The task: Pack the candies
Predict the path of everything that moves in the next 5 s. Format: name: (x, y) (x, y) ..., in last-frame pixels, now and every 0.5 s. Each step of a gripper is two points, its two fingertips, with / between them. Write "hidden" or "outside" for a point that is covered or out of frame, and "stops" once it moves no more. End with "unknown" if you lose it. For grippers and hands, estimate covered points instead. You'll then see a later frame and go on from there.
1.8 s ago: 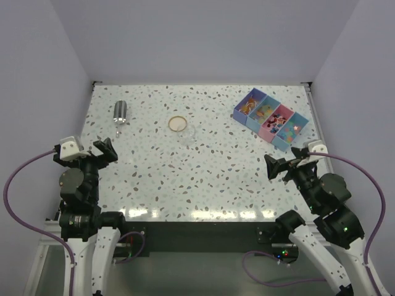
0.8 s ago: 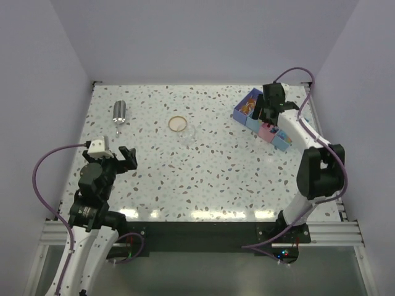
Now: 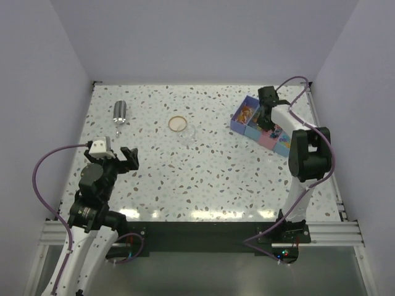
four-compartment candy tray: (267, 126) (237, 161) (229, 167) (222, 167) (218, 167) stops
metal scoop: (119, 116) (119, 116) (119, 116) (119, 116) (119, 116) (119, 116) (119, 116) (119, 116) (132, 107) (174, 122) (195, 136)
robot's left gripper: (113, 150)/(136, 148) (111, 151)/(134, 149) (112, 151)/(135, 149) (115, 152)/(138, 150) (124, 150)/(145, 146) (112, 141)/(131, 136) (112, 133)/(123, 131) (118, 127)/(121, 126) (125, 125)/(126, 125) (176, 135)/(177, 136) (186, 149)/(187, 150)
robot's right gripper: (265, 128)/(265, 128) (237, 160)/(237, 160) (222, 171)/(225, 172) (203, 173)/(211, 175) (213, 162)/(224, 159) (209, 172)/(222, 164) (206, 167)/(219, 158) (206, 165)/(219, 156) (198, 145)/(213, 137) (206, 130)/(219, 129) (206, 129)/(217, 128)

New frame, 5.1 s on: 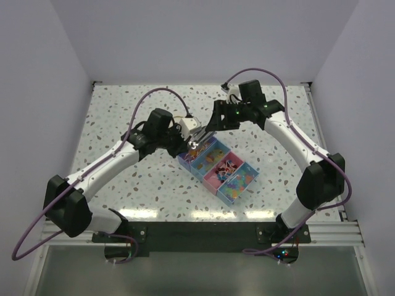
four-compartment candy tray: (218, 167) (218, 167) (218, 167) (218, 167) (218, 167) (218, 167) (218, 167) (218, 167) (218, 167) (215, 169) (210, 172)
metal scoop: (197, 139) (198, 140) (199, 140) (198, 140) (198, 140) (197, 140) (197, 142) (197, 143) (193, 142) (186, 144) (180, 149)
robot's left gripper: (187, 148)/(188, 150) (187, 151)/(187, 152) (182, 140)/(189, 155) (180, 136)/(187, 149) (185, 141)/(187, 146) (185, 143)/(187, 148) (186, 147)/(186, 149) (185, 147)/(186, 150) (180, 145)/(181, 147) (173, 150)/(175, 152) (170, 157)/(172, 158)
robot's right gripper: (206, 129)/(217, 129) (208, 137)/(208, 137) (211, 136)/(211, 136) (210, 137)/(211, 138) (210, 138)/(210, 138) (209, 138)/(209, 138) (209, 140)/(210, 140) (209, 141)/(209, 141) (212, 135)/(217, 137) (215, 137)/(222, 136) (213, 137)/(214, 137)

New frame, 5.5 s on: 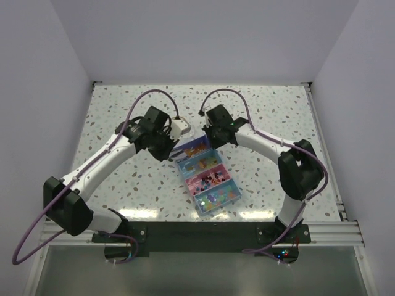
metal scoop: (176, 154) (178, 152) (177, 158) (178, 157) (177, 153) (185, 144) (189, 140) (191, 136) stops
robot's left gripper: (166, 156)/(168, 158) (168, 153)/(170, 155) (167, 157)/(168, 159) (169, 156)/(170, 158) (168, 152)/(169, 154) (172, 144)/(173, 146) (177, 142)/(178, 145) (172, 137)/(177, 149) (169, 135)/(174, 148) (173, 135)/(176, 144) (174, 135)/(177, 141)
robot's right gripper: (212, 145)/(212, 145) (212, 148)/(212, 148) (212, 149)/(212, 148) (212, 148)/(212, 148) (205, 145)/(214, 140) (194, 135)/(203, 134) (195, 139)/(199, 140) (202, 135)/(202, 136) stops

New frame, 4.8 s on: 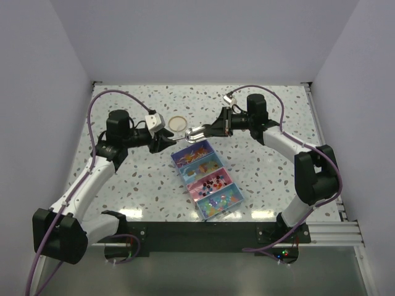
metal scoop: (193, 134) (193, 134) (188, 138) (183, 142) (179, 146) (177, 151) (176, 152) (175, 154) (176, 156) (179, 157) (187, 157)
robot's left gripper: (174, 135)/(176, 142) (176, 136)/(179, 142) (177, 140)/(179, 142) (168, 142)/(169, 144) (169, 149)/(170, 151) (168, 148)/(169, 150) (168, 148)/(170, 150) (167, 150)/(169, 152) (170, 152)/(172, 155) (177, 154)/(179, 156) (179, 158)/(181, 160)
robot's right gripper: (204, 133)/(205, 134) (204, 133)/(204, 134) (204, 135)/(205, 135) (207, 131)/(213, 132) (207, 138)/(214, 137) (210, 144)/(214, 143) (209, 145)/(209, 145) stops

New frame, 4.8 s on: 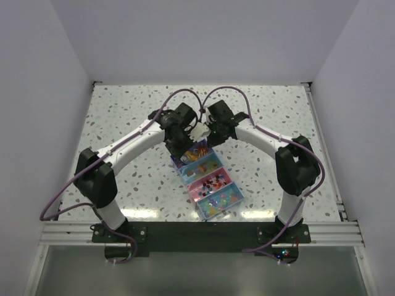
metal scoop: (185, 158) (194, 155) (195, 155) (196, 154) (196, 154) (195, 154) (195, 155) (195, 155) (194, 156) stops
robot's left gripper: (179, 157)/(180, 159) (182, 167)/(183, 169) (184, 168)/(185, 169) (183, 164)/(184, 166) (183, 164)/(185, 165) (184, 164)/(185, 165) (184, 164)/(185, 165) (184, 164)/(185, 166) (182, 164)/(183, 166) stops
robot's right gripper: (208, 146)/(208, 146) (208, 146)/(208, 146) (208, 145)/(208, 145) (207, 145)/(207, 145) (206, 145)/(207, 144) (207, 150)/(214, 148) (209, 146)/(217, 143) stops

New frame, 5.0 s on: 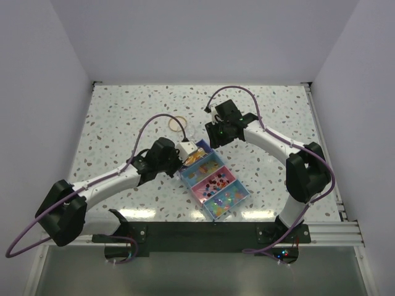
metal scoop: (193, 158) (191, 157) (185, 149) (182, 139) (180, 134) (180, 134) (182, 134) (185, 135) (188, 137) stops
robot's left gripper: (179, 165)/(181, 166) (178, 164)/(179, 166) (171, 155)/(173, 157) (170, 146)/(171, 147) (167, 141)/(168, 143) (164, 139)/(165, 141) (165, 139)/(166, 141) (165, 138)/(166, 139) stops
robot's right gripper: (211, 146)/(218, 143) (211, 142)/(219, 139) (214, 138)/(223, 133) (222, 139)/(232, 134) (227, 139)/(237, 134) (227, 139)/(237, 134) stops

